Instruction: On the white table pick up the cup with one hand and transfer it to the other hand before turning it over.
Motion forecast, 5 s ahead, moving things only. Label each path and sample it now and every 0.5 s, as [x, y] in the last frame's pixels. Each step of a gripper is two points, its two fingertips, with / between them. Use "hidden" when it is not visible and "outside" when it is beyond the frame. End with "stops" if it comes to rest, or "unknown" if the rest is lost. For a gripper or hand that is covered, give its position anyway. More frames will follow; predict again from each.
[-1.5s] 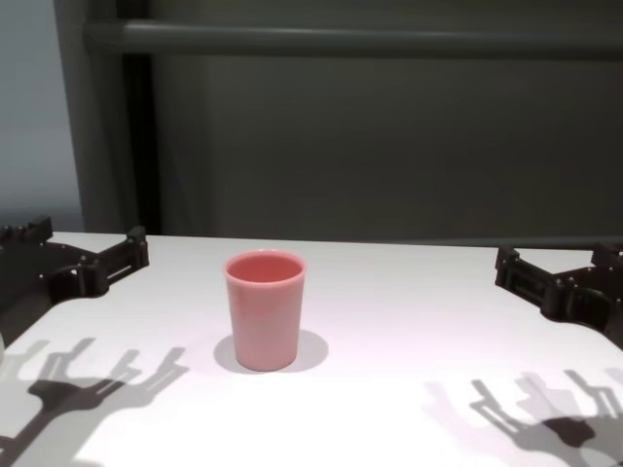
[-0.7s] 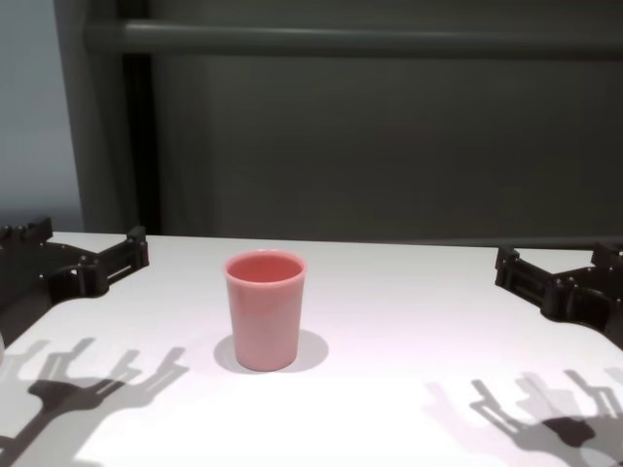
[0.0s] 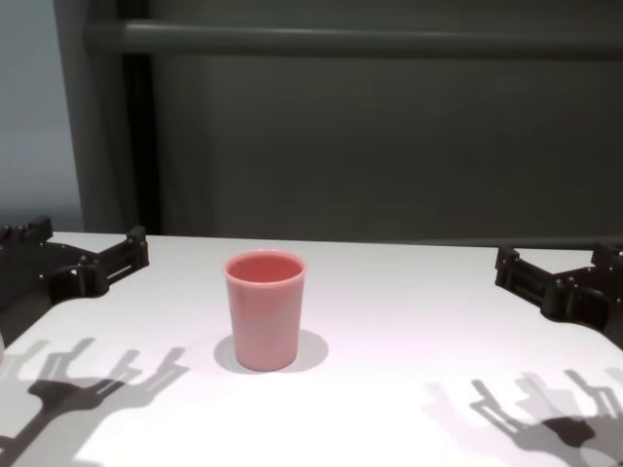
robot's left gripper: [43, 217]/[130, 225] [43, 217]/[130, 225] [43, 217]/[130, 225] [43, 217]/[130, 225] [43, 217]/[130, 225] [48, 210]/[134, 220] [65, 175]/[147, 200] [120, 159]/[185, 213] [164, 169]/[210, 241] [193, 176]/[225, 256] [216, 189]/[235, 274]

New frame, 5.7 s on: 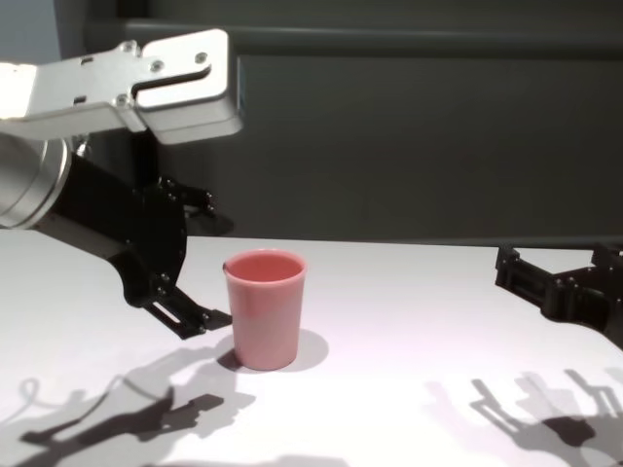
pink plastic cup: [265, 309] [265, 309] [265, 309] [265, 309] [265, 309] [265, 309] [265, 309] [264, 309] [267, 303] [278, 286] [307, 237]
robot's left gripper: [238, 217]/[239, 305] [264, 219]/[257, 305] [281, 227]/[266, 311] [282, 245]/[260, 326] [283, 261]/[258, 341] [288, 279]/[260, 356] [288, 298]/[265, 360] [282, 309]/[269, 346] [275, 318]/[271, 331] [285, 306]/[284, 312] [318, 258]/[319, 264]

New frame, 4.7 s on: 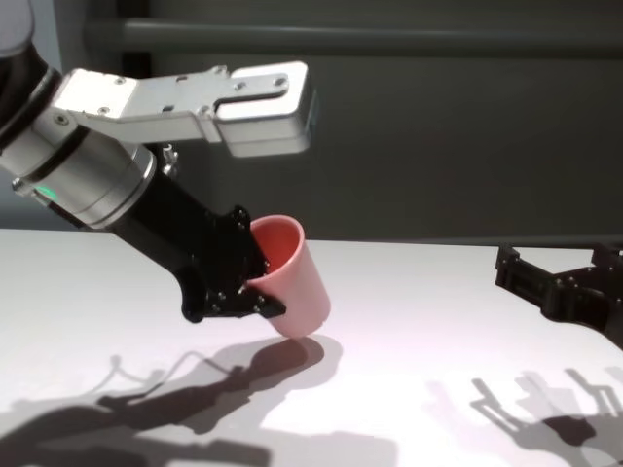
pink plastic cup: [286, 276] [320, 211] [345, 155] [352, 87] [370, 63] [392, 50] [413, 49] stops
robot's left gripper: [297, 292]/[296, 298] [331, 232]/[332, 237] [356, 157]/[359, 162] [366, 85]/[370, 88] [380, 53]/[384, 54] [402, 40]/[406, 41] [421, 38]/[425, 38] stops
robot's right gripper: [508, 250]/[600, 246] [508, 250]/[600, 246] [508, 250]/[600, 246] [508, 250]/[600, 246] [508, 250]/[600, 246] [508, 250]/[600, 246] [508, 250]/[600, 246] [508, 250]/[600, 246] [508, 250]/[600, 246] [506, 248]/[597, 246] [512, 214]/[598, 228]

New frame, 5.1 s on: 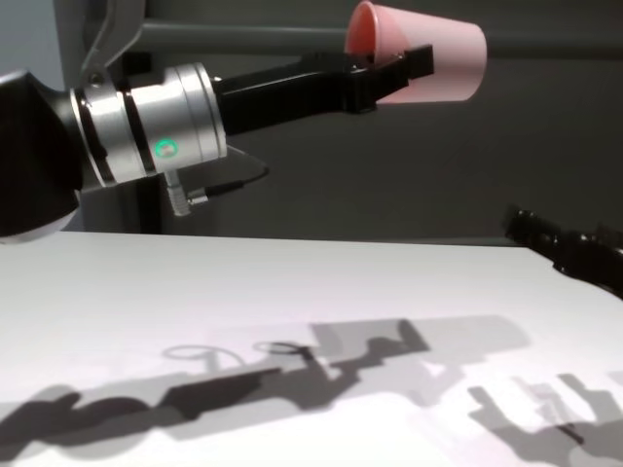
robot's right gripper: [517, 197]/[602, 217] [562, 105]/outside [586, 63]/[609, 142] [571, 49]/[568, 136] [541, 27]/[527, 116] [527, 1]/[504, 93] outside/[491, 87] [504, 3]/[474, 90] [490, 1]/[458, 88] outside/[449, 85] [477, 2]/[440, 88]

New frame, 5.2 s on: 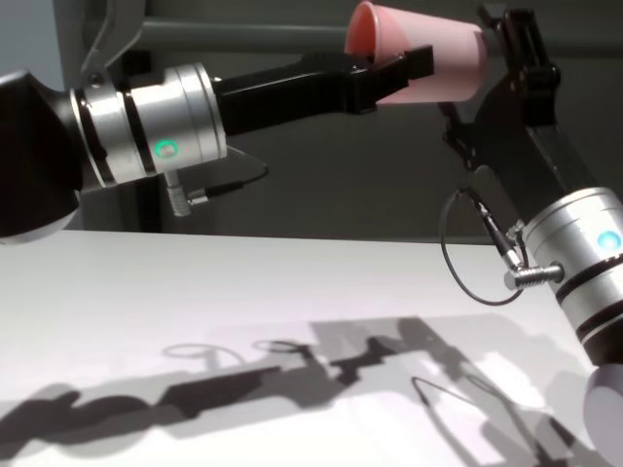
robot's left gripper: [423, 42]/[427, 42] [423, 42]/[427, 42] [423, 42]/[427, 42] [423, 42]/[427, 42] [423, 42]/[427, 42] [424, 41]/[427, 42] [423, 41]/[427, 42] [423, 42]/[427, 42] [423, 42]/[428, 42] [423, 40]/[436, 42] [418, 38]/[449, 43]
robot's right gripper: [474, 3]/[436, 88] outside/[425, 83] outside/[417, 81] outside/[417, 83] [451, 1]/[419, 82] [448, 8]/[421, 75] stops

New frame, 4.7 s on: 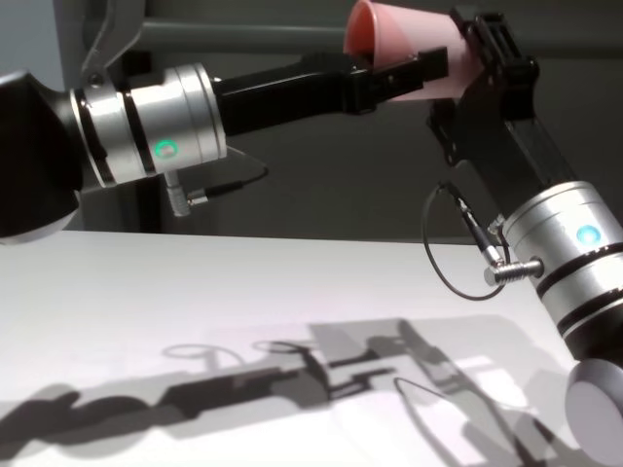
robot's left gripper: [422, 39]/[441, 43] [414, 37]/[453, 44] [398, 38]/[448, 48] [364, 51]/[415, 63] [302, 73]/[356, 81] [228, 101]/[289, 105] [150, 135]/[221, 136] [103, 175]/[180, 171] [80, 198]/[160, 190] [72, 211]/[153, 198] [76, 220]/[155, 206]

